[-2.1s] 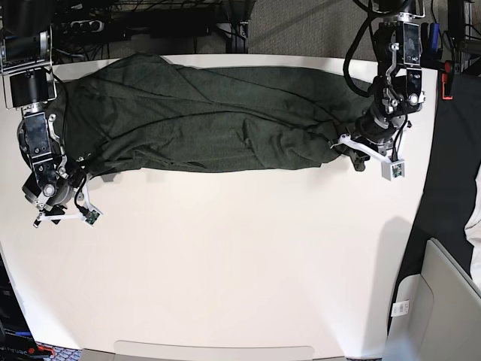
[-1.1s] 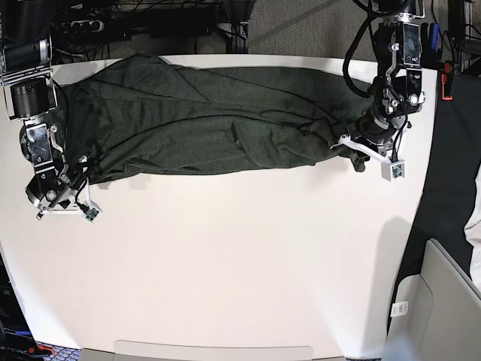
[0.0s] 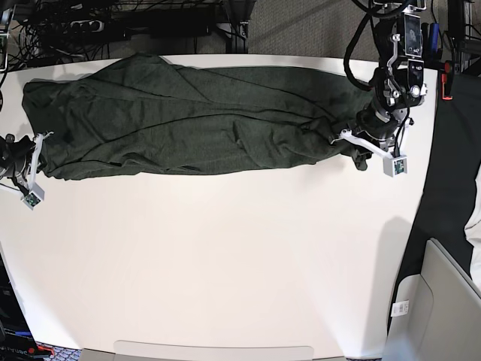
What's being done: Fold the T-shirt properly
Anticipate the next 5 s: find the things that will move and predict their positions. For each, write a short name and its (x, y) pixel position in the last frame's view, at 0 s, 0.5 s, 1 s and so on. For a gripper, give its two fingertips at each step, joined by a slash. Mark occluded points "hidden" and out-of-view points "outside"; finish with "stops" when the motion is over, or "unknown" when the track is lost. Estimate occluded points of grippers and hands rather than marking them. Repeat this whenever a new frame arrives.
dark green T-shirt: (195, 120) (196, 120) (196, 120) (196, 120) (196, 120) (196, 120) (196, 120) (196, 120) (193, 120) (189, 126) (168, 125)
robot's left gripper: (358, 157)/(354, 158) (356, 143)/(340, 146) (387, 147)/(368, 154) (388, 130)/(364, 137) (388, 120)/(363, 128) (387, 134)/(363, 143) (378, 120)/(355, 130) (364, 121)/(340, 128) (340, 117)/(331, 119) (350, 153)/(347, 154) (284, 146)/(282, 147)
robot's right gripper: (42, 158)/(41, 159) (56, 169)/(45, 178) (66, 168)/(55, 178) (80, 147)/(69, 157) (81, 146)/(70, 157) (82, 142)/(71, 152) (82, 141)/(71, 151) (82, 141)/(71, 151) (82, 142)/(71, 152) (78, 145)/(67, 155) (70, 148)/(58, 157)

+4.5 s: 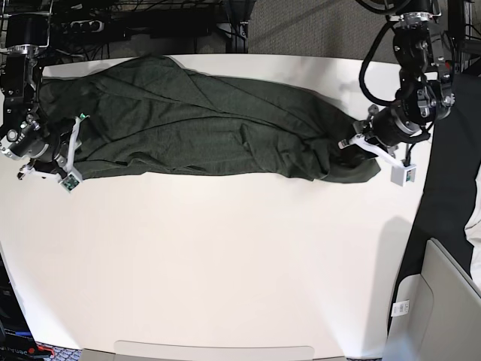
dark green T-shirt: (189, 126) (168, 125) (145, 125) (143, 125) (143, 124) (144, 123) (144, 123) (144, 123) (147, 123) (154, 123) (159, 123)
robot's left gripper: (350, 153)/(347, 154) (284, 146)/(282, 147) (203, 152)/(200, 153) (175, 145)/(172, 145) (175, 150)/(165, 152) (247, 153)/(234, 157) (256, 128)/(236, 129) (254, 124)/(235, 125) (234, 128)/(221, 128) (253, 130)/(249, 129) (259, 130)/(255, 130)
robot's right gripper: (78, 145)/(67, 155) (70, 148)/(58, 157) (71, 148)/(60, 157) (70, 148)/(58, 158) (73, 148)/(62, 157) (74, 148)/(62, 157) (73, 149)/(62, 158) (73, 149)/(62, 158) (36, 141)/(24, 149) (22, 123)/(10, 129) (57, 121)/(43, 129)

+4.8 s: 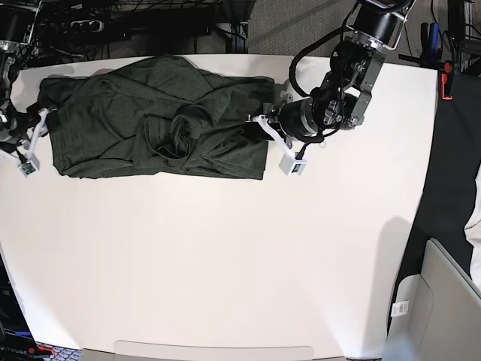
dark green T-shirt: (158, 123) (161, 123) (162, 123) (164, 123) (170, 123) (176, 121) (164, 117) (167, 116) (184, 118) (204, 121) (214, 122)
robot's left gripper: (255, 130)/(251, 130) (259, 130)/(255, 130) (259, 130)/(255, 130) (258, 130)/(254, 130) (256, 131)/(252, 131) (256, 130)/(253, 130) (253, 130)/(249, 129) (243, 124)/(240, 124) (243, 125)/(239, 125) (243, 126)/(239, 126) (247, 126)/(243, 126)
robot's right gripper: (42, 126)/(27, 134) (59, 121)/(45, 127) (68, 117)/(53, 123) (90, 118)/(76, 123) (113, 116)/(101, 121) (118, 118)/(115, 119) (77, 117)/(75, 118) (83, 142)/(81, 142) (177, 148)/(175, 149) (234, 141)/(233, 142) (260, 151)/(258, 152)

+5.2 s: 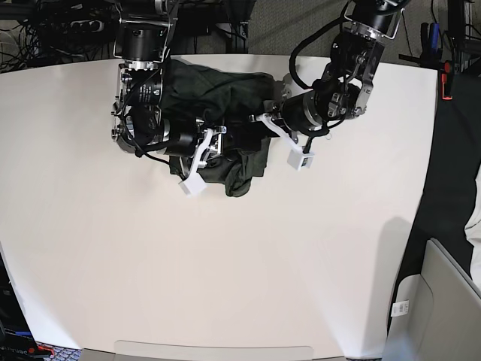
dark green T-shirt: (215, 123) (212, 123) (213, 121) (210, 121) (210, 121) (210, 121) (215, 124) (225, 128) (230, 130) stops
robot's left gripper: (258, 126)/(254, 126) (279, 128)/(270, 130) (294, 125)/(285, 128) (290, 126)/(280, 128) (290, 125)/(280, 128) (290, 125)/(280, 127) (289, 124)/(280, 127) (285, 122)/(275, 125) (280, 120)/(270, 123) (280, 120)/(271, 122) (300, 123)/(288, 128)
robot's right gripper: (259, 141)/(249, 147) (240, 143)/(228, 151) (172, 134)/(157, 142) (136, 112)/(115, 127) (151, 97)/(130, 113) (152, 88)/(132, 101) (167, 101)/(163, 103) (212, 120)/(209, 123) (253, 119)/(250, 122) (267, 111)/(265, 115) (265, 108)/(263, 112)

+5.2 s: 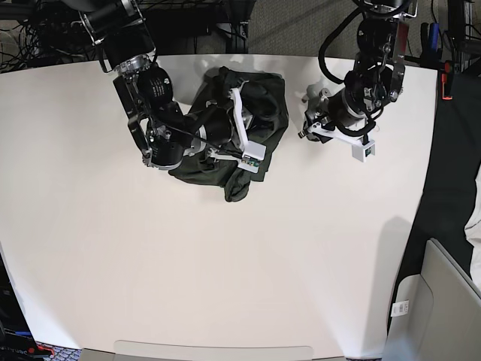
robot's left gripper: (317, 127)/(305, 134) (316, 125)/(305, 132) (320, 132)/(308, 139) (293, 130)/(280, 134) (284, 127)/(276, 129) (302, 131)/(294, 134) (326, 132)/(319, 136) (324, 131)/(317, 135) (322, 129)/(315, 133) (321, 127)/(315, 131) (319, 124)/(312, 129)
robot's right gripper: (267, 106)/(265, 110) (256, 104)/(251, 119) (218, 151)/(210, 164) (177, 150)/(172, 155) (248, 150)/(244, 156) (274, 167)/(270, 173) (246, 141)/(242, 147) (261, 112)/(258, 119) (243, 140)/(240, 146) (188, 174)/(184, 181) (221, 127)/(218, 135)

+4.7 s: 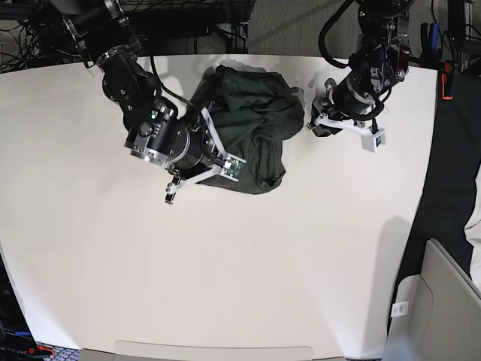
dark green T-shirt: (237, 132) (237, 132) (237, 132) (237, 132) (237, 132) (237, 131) (237, 131) (233, 135) (226, 142) (219, 149) (180, 165)
robot's left gripper: (321, 127)/(315, 131) (319, 125)/(313, 129) (319, 125)/(313, 129) (321, 125)/(314, 129) (321, 126)/(315, 130) (321, 126)/(315, 130) (321, 125)/(315, 129) (352, 133)/(346, 138) (362, 127)/(357, 132) stops
robot's right gripper: (205, 160)/(201, 168) (221, 107)/(218, 115) (257, 98)/(254, 106) (270, 94)/(268, 102) (239, 101)/(236, 109) (247, 81)/(245, 89) (261, 83)/(260, 90) (273, 101)/(271, 109) (274, 106)/(273, 113) (263, 141)/(261, 148) (220, 179)/(216, 185)

